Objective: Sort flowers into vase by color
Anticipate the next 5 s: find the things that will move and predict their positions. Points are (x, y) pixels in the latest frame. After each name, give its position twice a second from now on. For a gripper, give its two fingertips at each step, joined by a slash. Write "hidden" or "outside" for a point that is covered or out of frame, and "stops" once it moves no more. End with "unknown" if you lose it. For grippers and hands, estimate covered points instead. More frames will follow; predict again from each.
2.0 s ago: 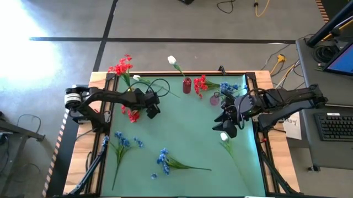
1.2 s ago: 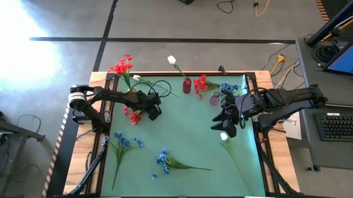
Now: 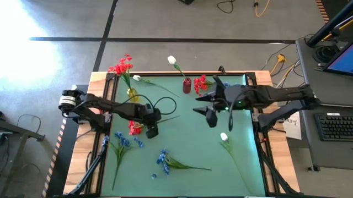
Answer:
robot's left gripper: (156, 123)/(156, 123) (156, 120)/(157, 124) (152, 120)/(153, 125) (146, 119)/(147, 124) (142, 112)/(144, 117) (141, 108)/(143, 113) (140, 107)/(141, 113) (140, 107)/(142, 112) (140, 107)/(142, 112) (140, 106)/(142, 112) (138, 101)/(140, 107)
robot's right gripper: (193, 109)/(195, 100) (181, 107)/(184, 97) (173, 112)/(175, 102) (168, 120)/(168, 110) (161, 125)/(160, 116) (157, 128)/(156, 119) (160, 128)/(159, 122) (158, 126)/(157, 125) (157, 127)/(157, 125) (155, 129)/(155, 124) (156, 126)/(156, 126)

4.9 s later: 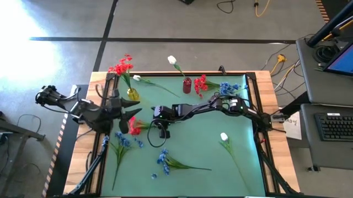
red flower bunch: (147, 126) (152, 129) (158, 122) (153, 117) (148, 115) (144, 116) (134, 107) (120, 83) (120, 70) stops
robot's left gripper: (140, 103)/(141, 108) (132, 99)/(134, 105) (135, 105)/(135, 112) (142, 113)/(142, 120) (153, 113)/(153, 124) (158, 116)/(159, 123) (153, 107)/(154, 108) (125, 75)/(125, 75) (132, 71)/(132, 71) (128, 70)/(128, 70) (128, 72)/(128, 72)
robot's right gripper: (156, 126)/(156, 126) (164, 127)/(164, 127) (170, 122)/(170, 122) (168, 116)/(168, 115) (156, 118)/(156, 117) (154, 119)/(154, 118) (156, 118)/(156, 111) (162, 111)/(163, 103) stops

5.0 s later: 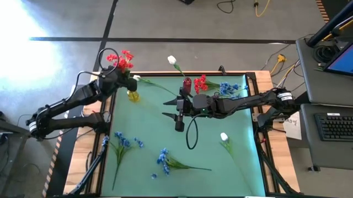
red flower bunch: (121, 71) (125, 74) (127, 80) (128, 84) stops
robot's left gripper: (128, 72)/(128, 72) (123, 72)/(129, 74) (123, 78)/(131, 82) (119, 92)/(127, 96) (110, 91)/(118, 95) (104, 92)/(110, 95) (111, 87)/(115, 92) (119, 84)/(121, 91) (124, 85)/(126, 92) stops
robot's right gripper: (163, 112)/(164, 104) (163, 113)/(164, 105) (163, 113)/(164, 105) (164, 113)/(165, 105) (166, 115)/(167, 108) (179, 128)/(180, 121) (201, 156)/(202, 150) (220, 156)/(223, 151) (227, 148)/(232, 145) (225, 150)/(231, 145) (226, 150)/(228, 148)

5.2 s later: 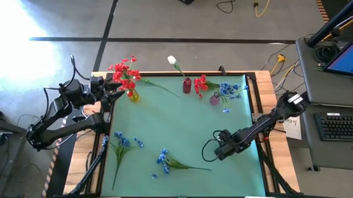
white tulip: (232, 154) (210, 139) (189, 125) (183, 88) (190, 64) (191, 61) (190, 62) (190, 64) (191, 67) (191, 70) (192, 74)
robot's right gripper: (226, 149)/(227, 148) (209, 151)/(209, 151) (178, 124)/(178, 124) (178, 80)/(178, 80) (191, 56)/(191, 55) (191, 56)/(191, 56) (190, 57)/(191, 57) (190, 58)/(190, 58) (190, 60)/(191, 59) (188, 62)/(194, 58) (187, 60)/(195, 53)

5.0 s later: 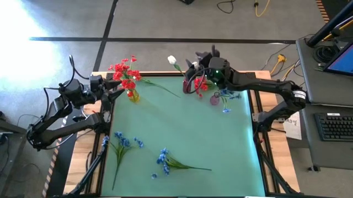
blue flower bunch: (175, 164) (175, 164) (175, 164) (175, 164) (175, 164) (175, 164) (175, 164) (175, 164) (175, 161) (176, 149) (192, 114)
robot's left gripper: (123, 83)/(126, 90) (128, 83)/(131, 89) (130, 82)/(133, 89) (130, 82)/(133, 89) (130, 81)/(133, 88) (130, 81)/(133, 88) (130, 81)/(133, 88) (130, 81)/(134, 88) (133, 82)/(136, 89) stops
robot's right gripper: (187, 60)/(195, 53) (183, 61)/(192, 52) (180, 97)/(182, 85) (185, 130)/(184, 119) (186, 157)/(186, 148) (208, 171)/(211, 161) (195, 176)/(198, 168) (184, 170)/(188, 160) (183, 167)/(185, 161) (178, 154)/(178, 154) (173, 119)/(173, 119)

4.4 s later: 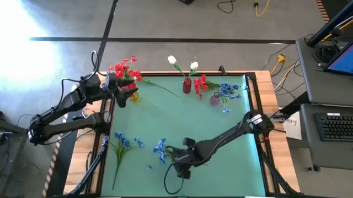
blue flower bunch: (173, 156) (189, 121) (205, 86) (215, 68) (220, 61) (221, 55) (221, 59) (223, 62) (221, 64) (219, 64) (222, 57)
robot's left gripper: (134, 82)/(138, 89) (135, 82)/(138, 89) (136, 81)/(140, 88) (139, 82)/(142, 89) (141, 82)/(145, 89) (141, 81)/(145, 88) (141, 81)/(145, 88) (141, 81)/(145, 88) (141, 81)/(145, 88) (141, 81)/(145, 88) (149, 81)/(149, 91)
robot's right gripper: (180, 159)/(180, 158) (170, 127)/(170, 127) (196, 88)/(196, 88) (212, 72)/(213, 72) (217, 66)/(218, 66) (213, 61)/(214, 61) (218, 69)/(218, 68) (216, 71)/(216, 70) (215, 74)/(215, 73) (215, 73)/(215, 73) (216, 64)/(216, 63)

